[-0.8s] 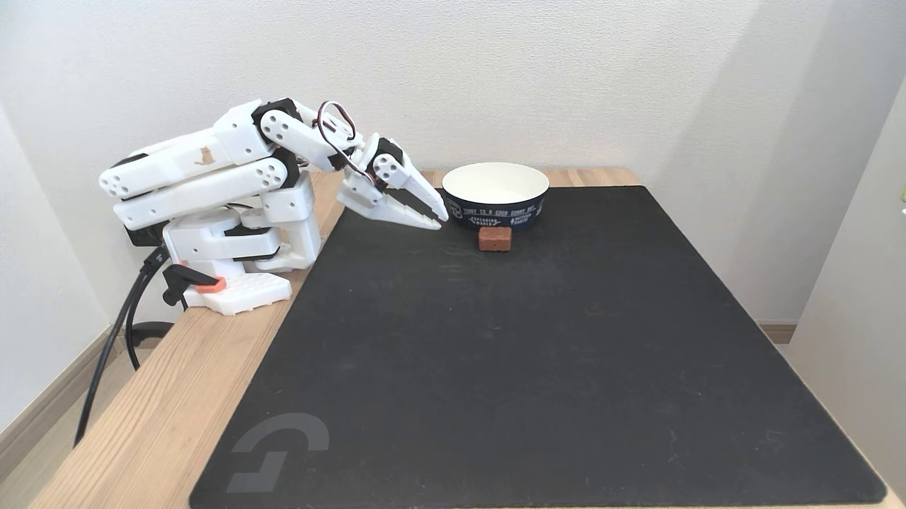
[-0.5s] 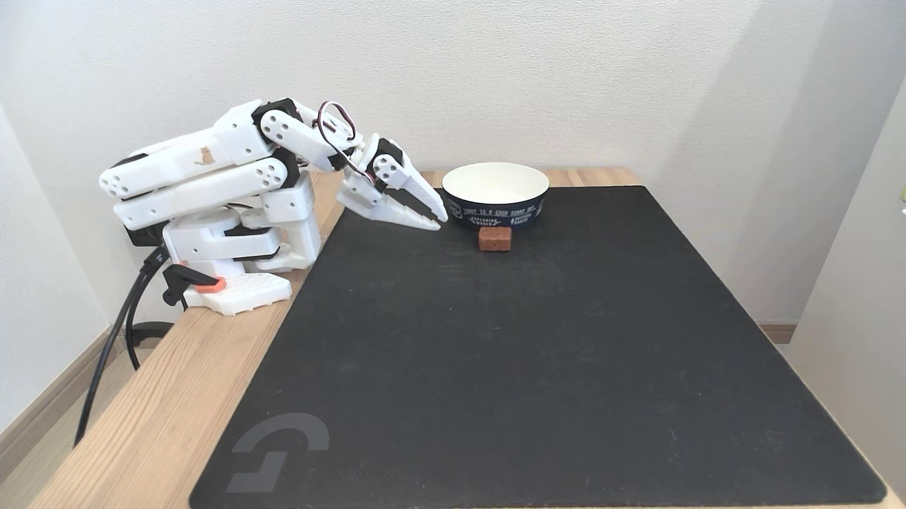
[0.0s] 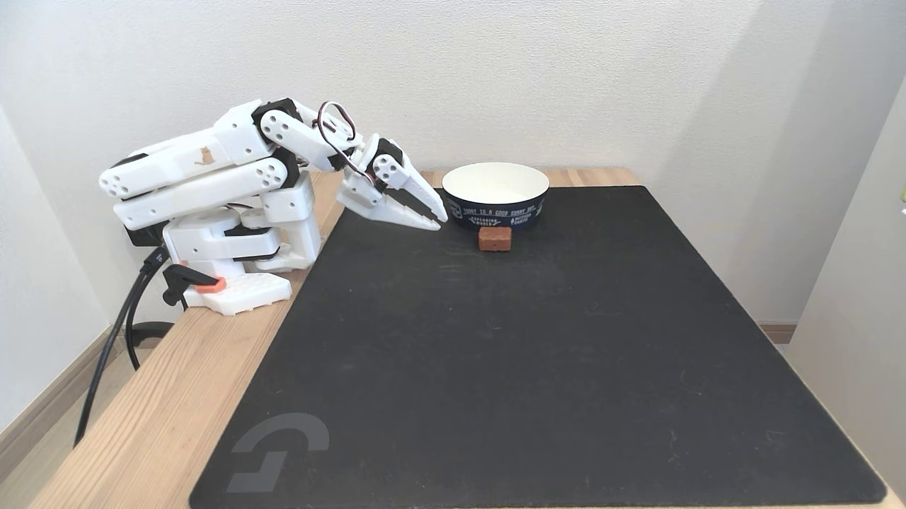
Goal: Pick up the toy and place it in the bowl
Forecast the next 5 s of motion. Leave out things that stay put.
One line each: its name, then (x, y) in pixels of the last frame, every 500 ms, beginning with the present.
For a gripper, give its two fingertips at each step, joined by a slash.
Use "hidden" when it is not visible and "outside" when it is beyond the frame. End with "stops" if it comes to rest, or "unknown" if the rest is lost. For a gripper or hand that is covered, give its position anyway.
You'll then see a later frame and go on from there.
small brown block: (494, 239) (494, 239) (494, 239) (494, 239) (494, 239) (494, 239) (494, 239) (493, 239) (504, 216) (519, 180) (499, 185)
white robot gripper: (439, 226)/(446, 218) (439, 226)/(446, 218) (439, 227)/(469, 179) (438, 226)/(488, 177) (446, 221)/(508, 192) (457, 228)/(522, 215) (464, 241)/(529, 232) (470, 245)/(522, 240) (485, 224)/(525, 219) (503, 190)/(542, 172) (509, 179)/(549, 141)

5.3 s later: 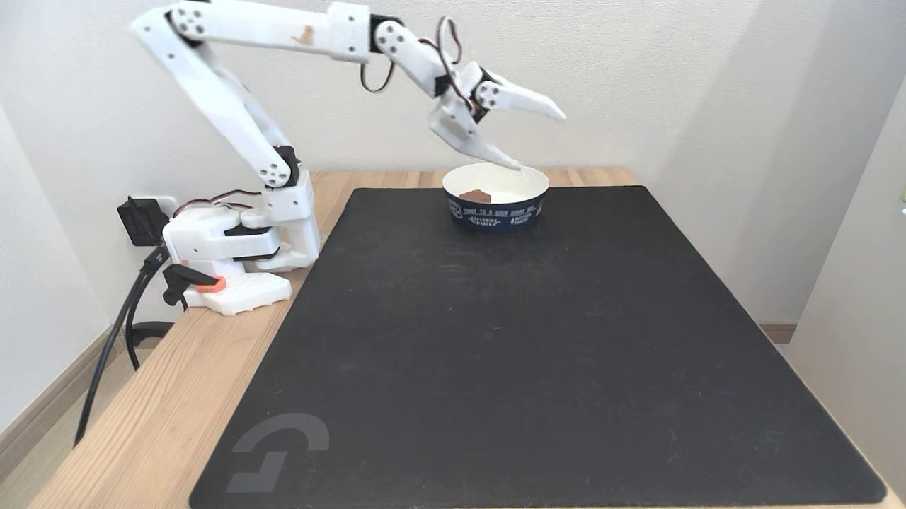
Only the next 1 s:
white robot gripper: (520, 168)/(565, 117) (456, 216)/(475, 193) (440, 229)/(446, 222)

